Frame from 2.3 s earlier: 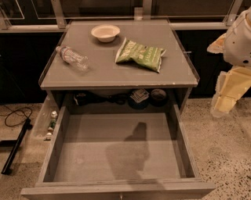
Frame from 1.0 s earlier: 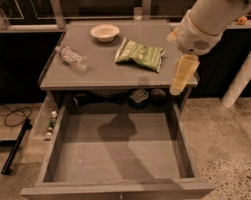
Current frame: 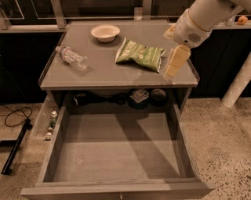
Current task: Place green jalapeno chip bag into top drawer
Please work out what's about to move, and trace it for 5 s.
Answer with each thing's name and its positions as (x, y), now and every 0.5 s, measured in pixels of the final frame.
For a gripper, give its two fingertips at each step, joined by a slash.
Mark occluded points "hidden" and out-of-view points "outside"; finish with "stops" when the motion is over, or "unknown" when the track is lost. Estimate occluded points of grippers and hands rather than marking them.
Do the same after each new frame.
robot gripper with yellow fingers: (167, 77)/(164, 35) (165, 77)/(165, 37) (164, 76)/(165, 37) (156, 70)/(164, 32) (149, 64)/(161, 28) (142, 58)/(157, 25) (135, 59)/(151, 29) (135, 61)/(149, 34) (136, 63)/(148, 39) (136, 63)/(145, 44) (136, 59)/(141, 49)

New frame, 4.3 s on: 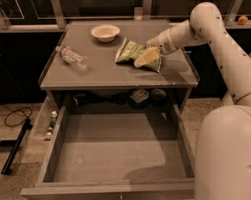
green jalapeno chip bag: (140, 55) (138, 56) (137, 56) (137, 56) (137, 57) (146, 62) (155, 66) (160, 94) (160, 129) (157, 130) (145, 134)
robot gripper with yellow fingers: (136, 65)/(147, 43) (136, 60)/(142, 47) (136, 57)/(141, 48) (137, 57)/(142, 48) (137, 59)/(142, 50) (146, 62)/(152, 52) (156, 65)/(162, 55) (162, 94)/(169, 83) (162, 129)/(169, 119) (159, 130)/(165, 119) (146, 133)/(152, 123)

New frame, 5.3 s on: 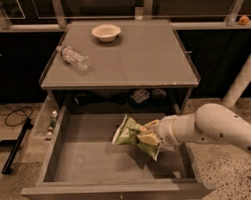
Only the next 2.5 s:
green jalapeno chip bag: (136, 137) (131, 137) (128, 138) stops
robot gripper with yellow fingers: (137, 136)/(143, 127) (132, 137)/(137, 128) (129, 139)/(134, 130) (129, 140)/(135, 131) (127, 143)/(135, 129) (125, 147)/(135, 128)

